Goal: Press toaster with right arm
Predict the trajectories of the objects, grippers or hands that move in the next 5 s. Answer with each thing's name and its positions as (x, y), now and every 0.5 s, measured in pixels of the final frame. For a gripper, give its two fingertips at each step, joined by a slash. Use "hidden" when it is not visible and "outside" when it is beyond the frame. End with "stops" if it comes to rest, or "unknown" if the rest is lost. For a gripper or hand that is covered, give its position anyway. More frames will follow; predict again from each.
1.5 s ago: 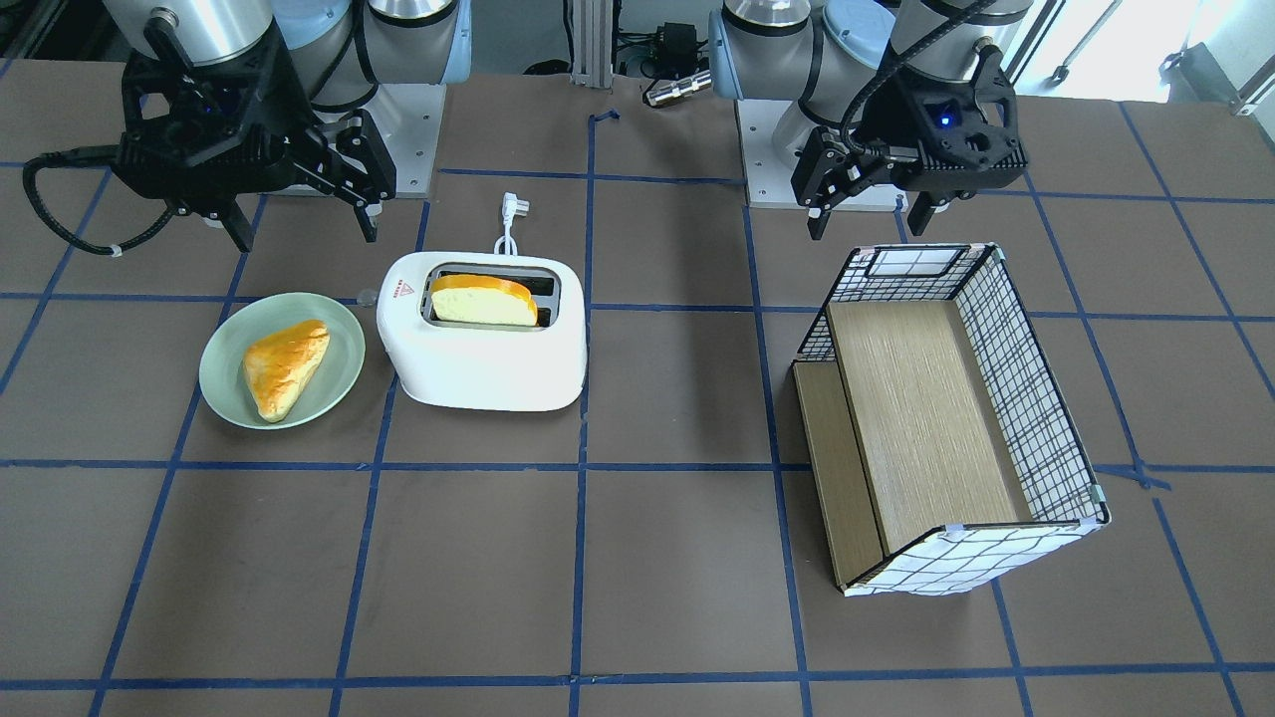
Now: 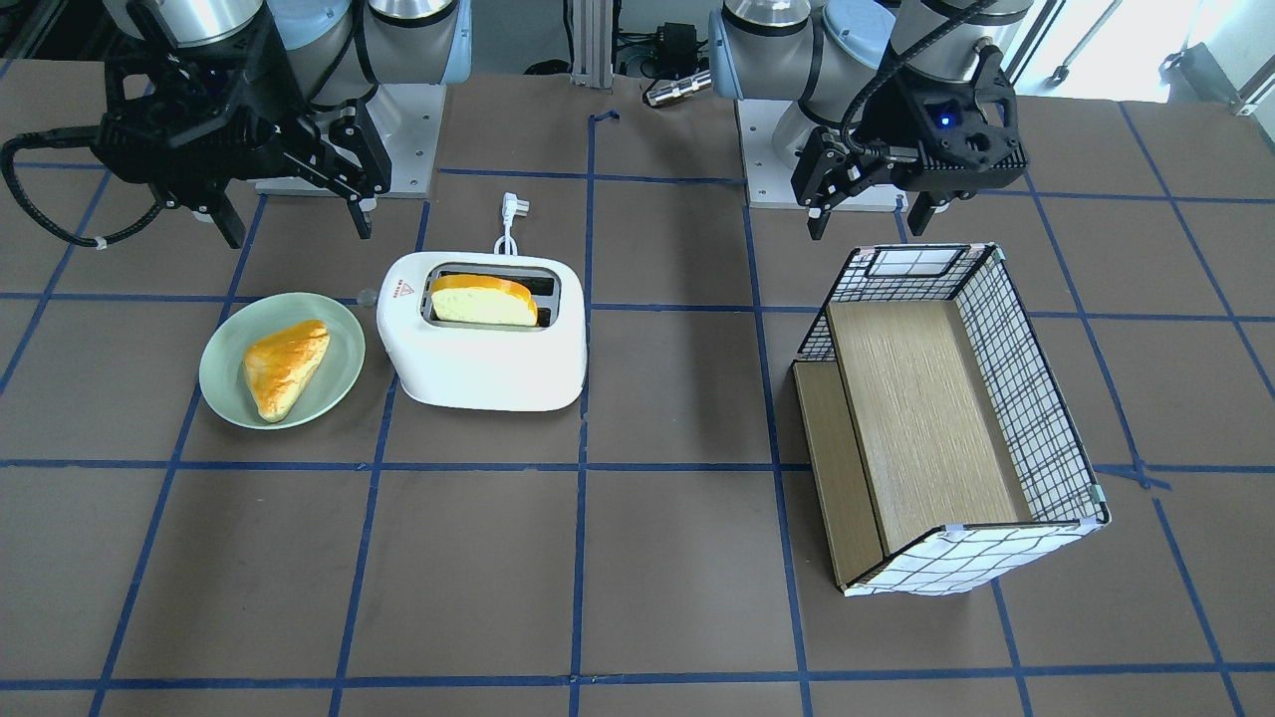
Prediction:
robot's right gripper: (362, 235)/(246, 242) (353, 242)/(237, 246) (293, 248)/(229, 248) (252, 249)/(252, 249) (269, 266)/(268, 266) (313, 283)/(313, 283) (339, 289)/(339, 289) (351, 292)/(351, 293) (368, 294)/(368, 294) (363, 298)/(363, 298) (363, 304)/(362, 304)

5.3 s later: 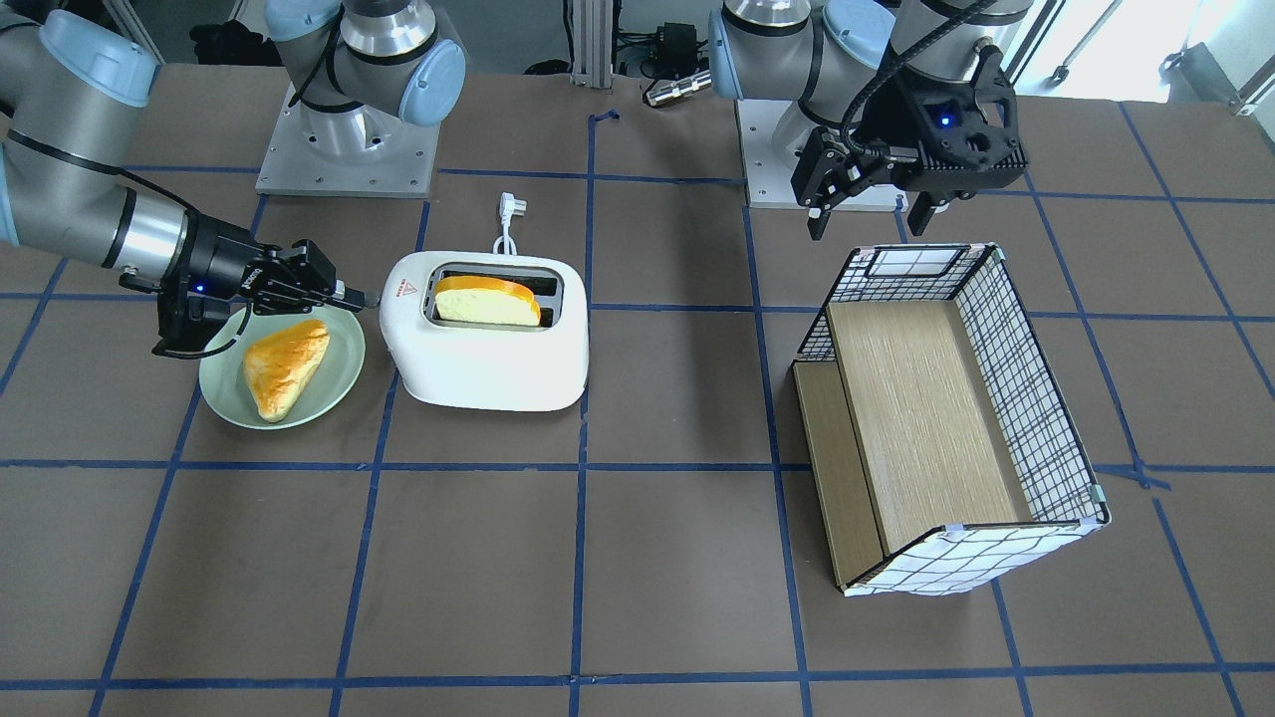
robot's right gripper: (362, 303)/(362, 304) (363, 299)/(363, 299) (369, 298)/(369, 298) (372, 299)/(372, 299) (380, 298)/(380, 298) (381, 302)/(381, 302) (383, 305)/(382, 305) (383, 310)/(383, 310) (387, 314)/(387, 314) (384, 314)/(384, 314) (348, 306)/(348, 306)

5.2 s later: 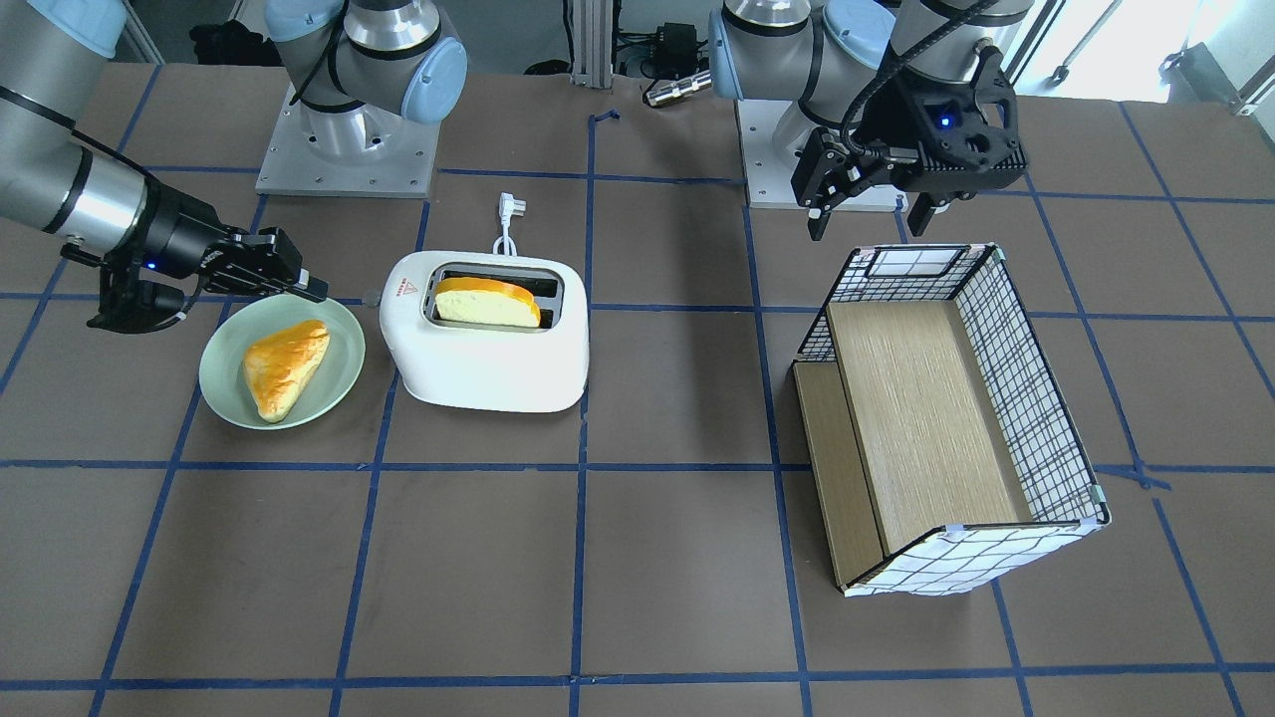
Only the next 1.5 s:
robot's right gripper: (325, 294)/(325, 294) (253, 231)/(253, 231) (303, 212)/(302, 212) (318, 250)/(293, 246)

